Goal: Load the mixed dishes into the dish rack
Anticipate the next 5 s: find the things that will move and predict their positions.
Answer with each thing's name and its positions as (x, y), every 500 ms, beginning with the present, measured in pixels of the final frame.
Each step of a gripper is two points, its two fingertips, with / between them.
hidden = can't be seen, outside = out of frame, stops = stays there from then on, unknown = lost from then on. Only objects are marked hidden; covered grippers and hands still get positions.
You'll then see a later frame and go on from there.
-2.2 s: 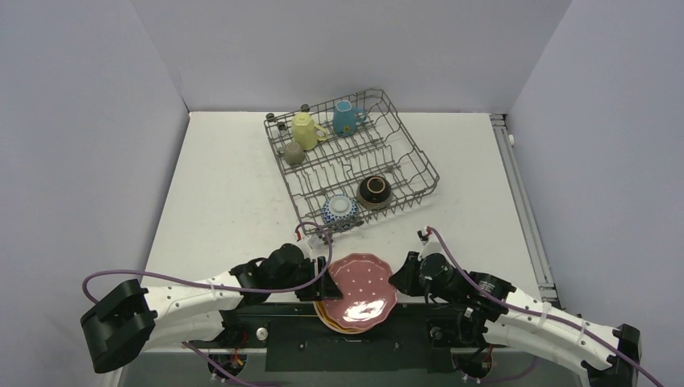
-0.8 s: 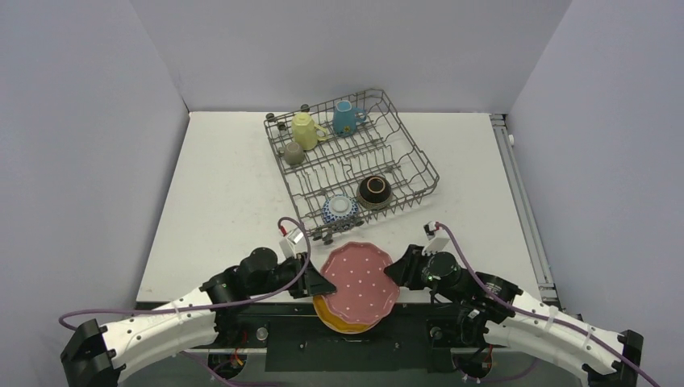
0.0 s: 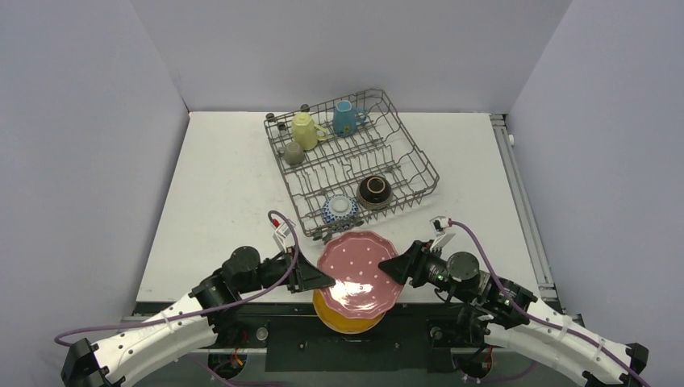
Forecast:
pink polka-dot scalloped plate: (360, 275) (361, 275) (364, 272) (370, 265) (385, 230) (394, 193) (399, 160) (399, 140) (394, 135) (389, 137) (389, 137)
left gripper: (336, 282)/(332, 285) (337, 281)/(333, 284) (335, 277)/(332, 280) (332, 265)/(329, 270) (320, 257)/(314, 262) (308, 255)/(302, 260) (305, 258)/(297, 264) (307, 263)/(299, 268) (306, 260)/(282, 244) (302, 257)/(280, 240) (301, 255)/(279, 239)
right gripper: (377, 264)/(385, 273) (373, 262)/(379, 268) (376, 257)/(380, 262) (380, 251)/(385, 256) (396, 216)/(400, 221) (403, 180)/(406, 185) (405, 147)/(407, 152) (401, 124)/(404, 128) (391, 118)/(395, 119) (381, 118)/(387, 117) (381, 118)/(386, 117)

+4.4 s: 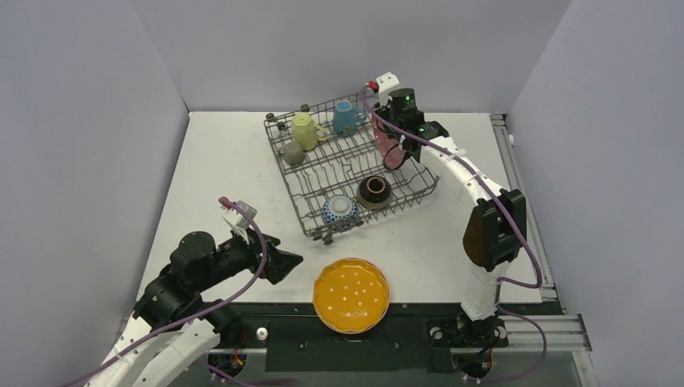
right gripper: (382, 118)/(387, 117) (381, 118)/(386, 117) (381, 118)/(386, 117) (381, 119)/(386, 118) (379, 121)/(384, 120) (378, 121)/(384, 120) (375, 115)/(389, 116) (380, 110)/(397, 114) (399, 117)/(414, 123) (418, 153)/(431, 159) (423, 199)/(435, 206)

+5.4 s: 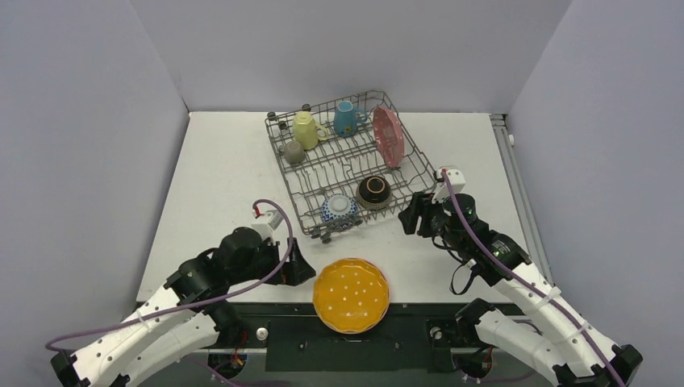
orange polka-dot scalloped plate: (351, 295) (351, 295) (351, 295) (350, 300) (345, 302) (336, 300) (329, 298) stops
left gripper: (315, 273)/(305, 278) (321, 289)/(315, 293) (321, 288)/(317, 293) (320, 286)/(317, 293) (314, 284)/(314, 291) (306, 280)/(307, 288) (299, 279)/(300, 286) (295, 281)/(297, 287) (295, 283)/(297, 289) stops
right gripper: (400, 216)/(409, 233) (397, 232)/(406, 248) (396, 235)/(405, 251) (395, 239)/(405, 255) (395, 242)/(404, 257) (387, 249)/(399, 264) (369, 269)/(382, 281) (356, 286)/(369, 295) (353, 293)/(365, 301) (345, 296)/(356, 303) (341, 295)/(349, 301)

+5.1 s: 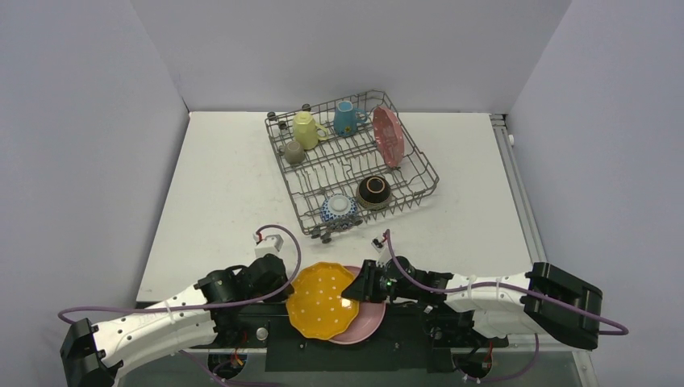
orange polka-dot scalloped plate: (323, 300) (333, 291) (344, 281) (356, 267) (374, 226) (379, 177) (371, 149) (368, 137) (365, 138) stops
left gripper: (294, 289)/(295, 294) (302, 279)/(300, 286) (311, 270)/(306, 277) (316, 259)/(308, 268) (307, 247)/(297, 257) (302, 241)/(292, 252) (299, 237)/(288, 249) (295, 233)/(285, 246) (292, 230)/(282, 243) (290, 227)/(280, 239) (288, 224)/(278, 236)
right gripper: (341, 294)/(347, 299) (352, 284)/(358, 289) (363, 274)/(368, 279) (376, 260)/(380, 265) (394, 218)/(398, 224) (397, 168)/(400, 173) (384, 139)/(388, 143) (370, 124)/(375, 125) (358, 119)/(363, 119) (354, 122)/(360, 121) (353, 124)/(358, 123)

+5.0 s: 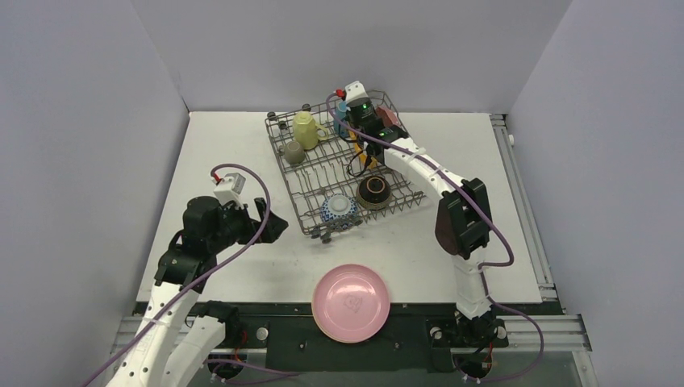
left gripper: (287, 223)/(278, 236) (287, 223)/(278, 236) (287, 223)/(278, 236) (293, 222)/(283, 234) (298, 221)/(289, 232) (303, 220)/(295, 229) (308, 219)/(300, 227) (313, 218)/(306, 225) (318, 217)/(312, 222) (323, 216)/(317, 220) (329, 216)/(324, 219)
right gripper: (353, 124)/(358, 123) (352, 125)/(357, 124) (347, 129)/(355, 128) (353, 145)/(360, 146) (358, 160)/(366, 164) (363, 175)/(372, 182) (369, 191)/(377, 201) (374, 206)/(383, 219) (380, 221)/(389, 237) (385, 237)/(394, 255) (389, 249)/(399, 269)

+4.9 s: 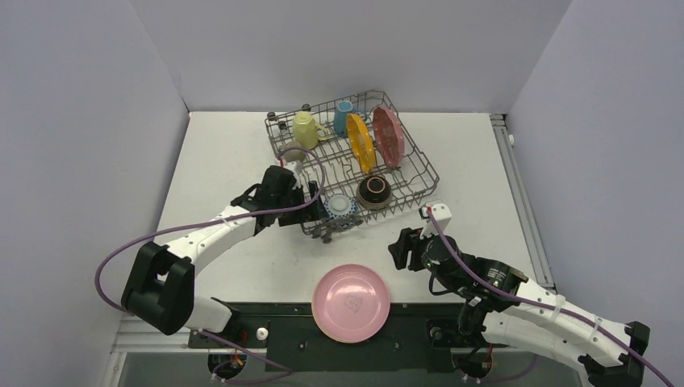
plain pink round plate: (351, 304) (351, 304) (351, 304) (351, 304) (351, 304) (351, 304) (351, 304) (350, 303) (351, 300) (356, 291) (359, 285)
blue and white patterned bowl: (340, 210) (347, 211) (355, 213) stops
left gripper: (327, 215)/(322, 218) (336, 219)/(331, 222) (345, 223)/(340, 225) (340, 233)/(334, 237) (334, 272)/(326, 277) (329, 293)/(323, 297) (329, 297)/(323, 301) (331, 298)/(325, 301) (334, 296)/(327, 300) stops
right gripper: (389, 248)/(399, 268) (390, 250)/(398, 270) (391, 252)/(398, 271) (390, 254)/(397, 272) (387, 262)/(394, 279) (382, 277)/(388, 292) (382, 283)/(387, 298) (380, 286)/(386, 300) (380, 285)/(386, 298) (388, 277)/(395, 290) (391, 272)/(400, 289)

